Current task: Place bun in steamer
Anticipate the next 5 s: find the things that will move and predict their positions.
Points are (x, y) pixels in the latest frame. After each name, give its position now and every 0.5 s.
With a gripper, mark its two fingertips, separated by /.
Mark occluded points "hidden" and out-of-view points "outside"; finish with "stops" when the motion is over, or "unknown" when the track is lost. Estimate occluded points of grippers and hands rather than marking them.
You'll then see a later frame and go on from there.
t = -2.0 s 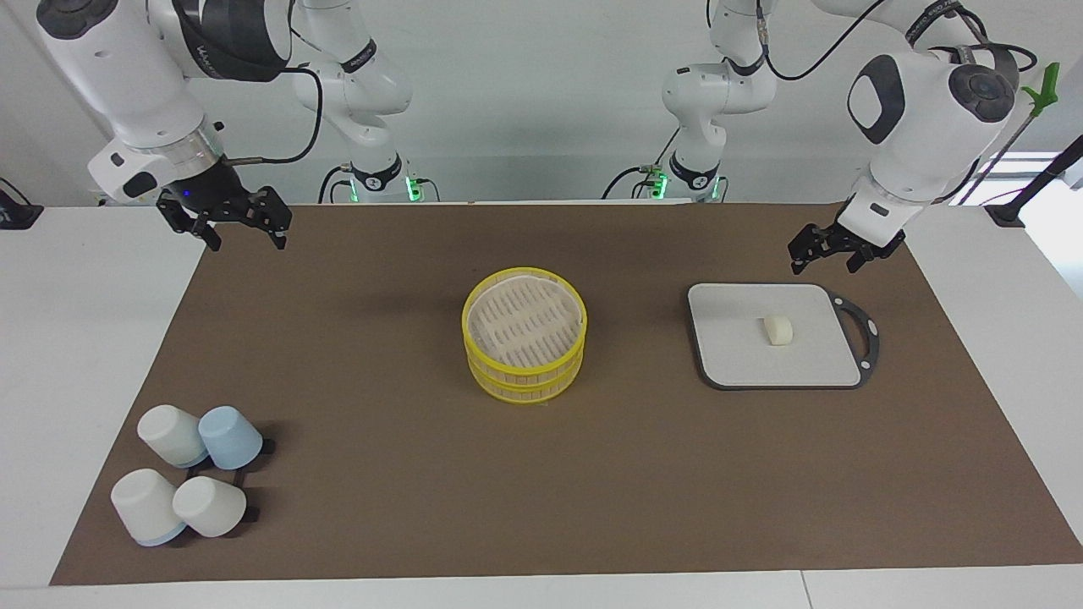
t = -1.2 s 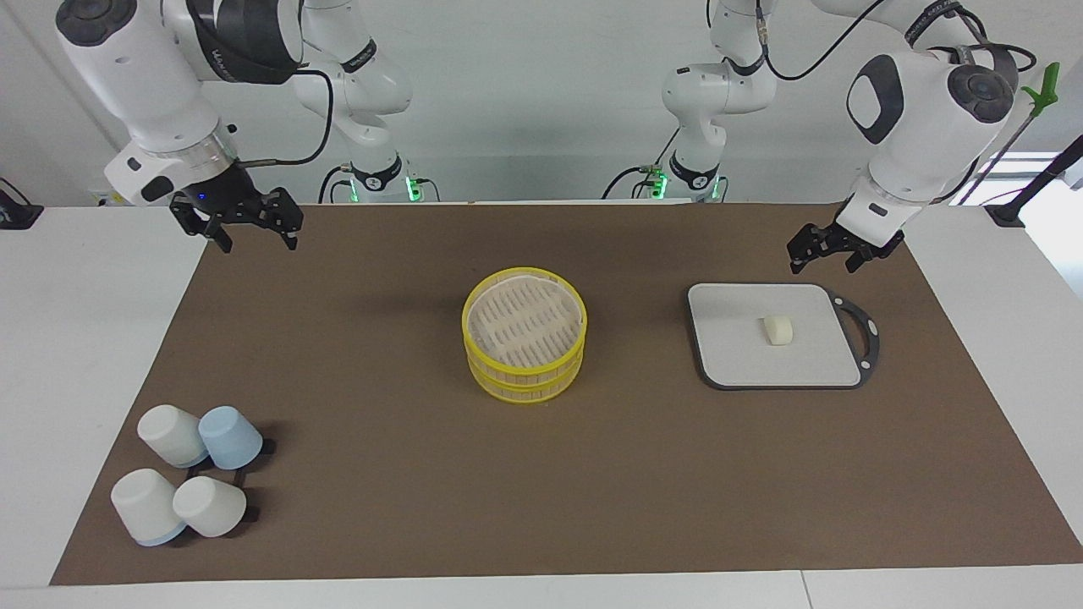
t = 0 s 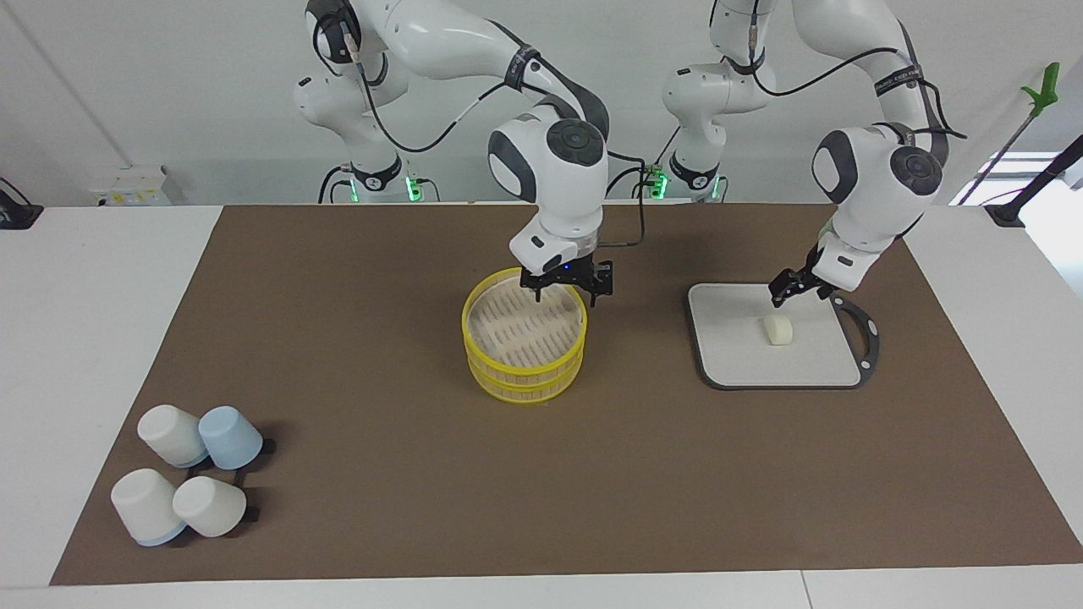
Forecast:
yellow-rimmed steamer lid: (525, 325) (525, 325) (523, 325) (498, 313) (369, 333) (287, 345) (281, 338) stops
small white bun: (778, 330) (778, 330) (778, 330) (778, 330) (780, 331) (780, 332) (758, 322) (637, 311) (542, 324) (533, 333) (529, 336)
robot's left gripper: (778, 305)/(820, 297) (768, 318)/(808, 310) (767, 327)/(807, 320) (764, 331)/(799, 325) (766, 332)/(795, 326) (771, 331)/(787, 329) (754, 323)/(770, 318) (625, 311)/(641, 305) (525, 325)/(542, 319) (519, 336)/(536, 330) (507, 338)/(548, 323)
robot's right gripper: (540, 301)/(589, 306) (560, 314)/(605, 318) (576, 320)/(586, 321) (558, 314)/(563, 314) (437, 314)/(443, 313) (348, 327)/(354, 326) (352, 316)/(358, 315) stops

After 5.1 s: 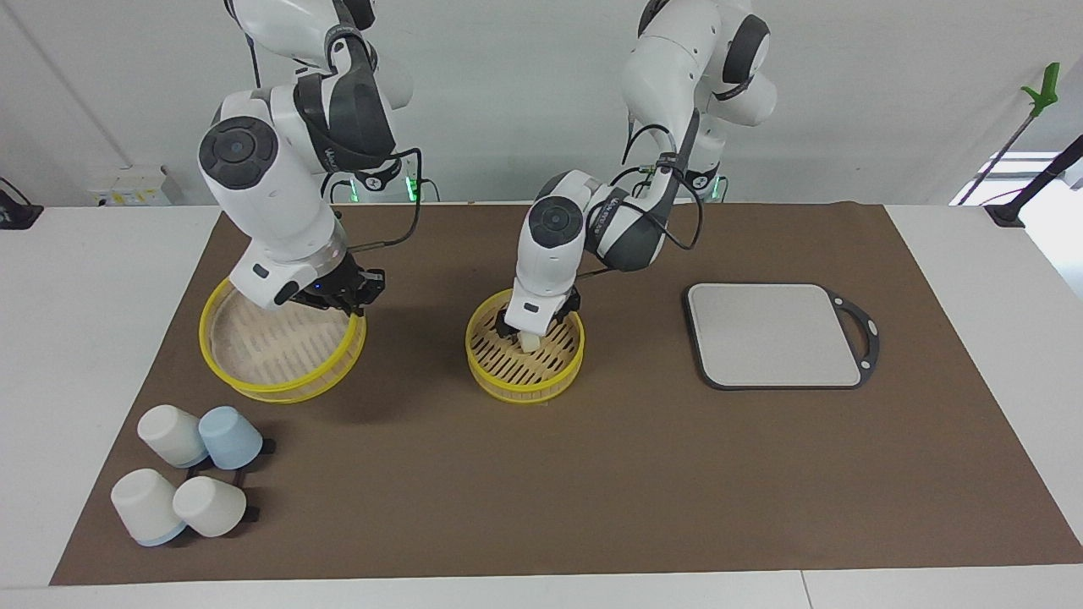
yellow-rimmed steamer lid: (283, 335) (325, 342) (453, 309) (515, 313) (525, 321) stops
robot's left gripper: (513, 339)/(555, 323) (657, 331)/(695, 304) (797, 306)/(833, 283) (809, 267)/(851, 251) (821, 253)/(865, 241) (809, 249)/(854, 240) stops
robot's right gripper: (353, 313)/(359, 312) (393, 329)/(399, 328) (519, 304)/(525, 304) (580, 317)/(584, 317) (583, 325)/(588, 326) (580, 330)/(585, 331) (581, 334)/(586, 334) (575, 332)/(592, 334) (488, 312)/(542, 316) (279, 291)/(342, 286) (219, 277)/(277, 274)

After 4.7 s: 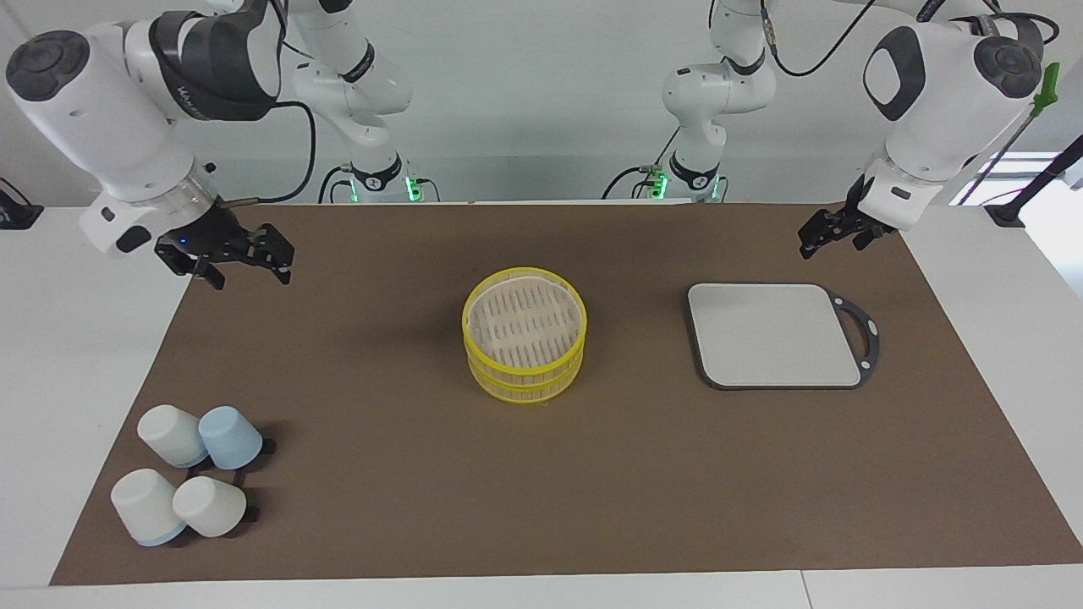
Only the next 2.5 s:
robot's right gripper: (224, 285)/(285, 280) (221, 265)/(280, 262) (225, 253)/(284, 251) (214, 255)/(274, 253) stops

